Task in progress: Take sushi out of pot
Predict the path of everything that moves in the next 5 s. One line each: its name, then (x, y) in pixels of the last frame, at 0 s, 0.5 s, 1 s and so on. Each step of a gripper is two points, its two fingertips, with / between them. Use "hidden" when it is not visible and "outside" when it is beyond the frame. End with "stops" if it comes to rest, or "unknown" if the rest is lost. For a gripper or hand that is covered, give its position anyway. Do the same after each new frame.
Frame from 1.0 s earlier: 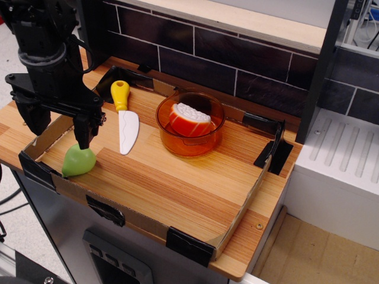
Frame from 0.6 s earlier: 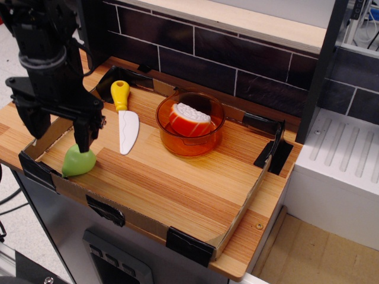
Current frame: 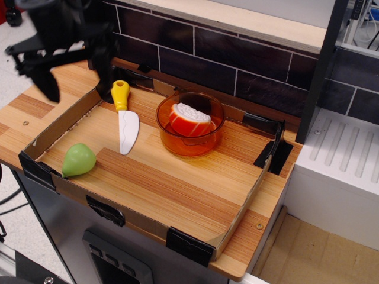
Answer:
orange and white salmon sushi: (190, 120) (190, 120) (190, 120) (189, 120) (189, 120) (188, 120) (187, 120) (187, 94) (177, 111) (171, 142) (153, 151)
black robot gripper: (54, 101)/(107, 86) (108, 89)/(145, 69) (155, 102)/(182, 75) (163, 113)/(188, 88) (170, 123)/(195, 101) (178, 133)/(201, 114) (181, 134)/(202, 117) (180, 107)/(199, 89) (166, 128)/(191, 105) (159, 160)/(185, 137) (142, 169)/(168, 147)

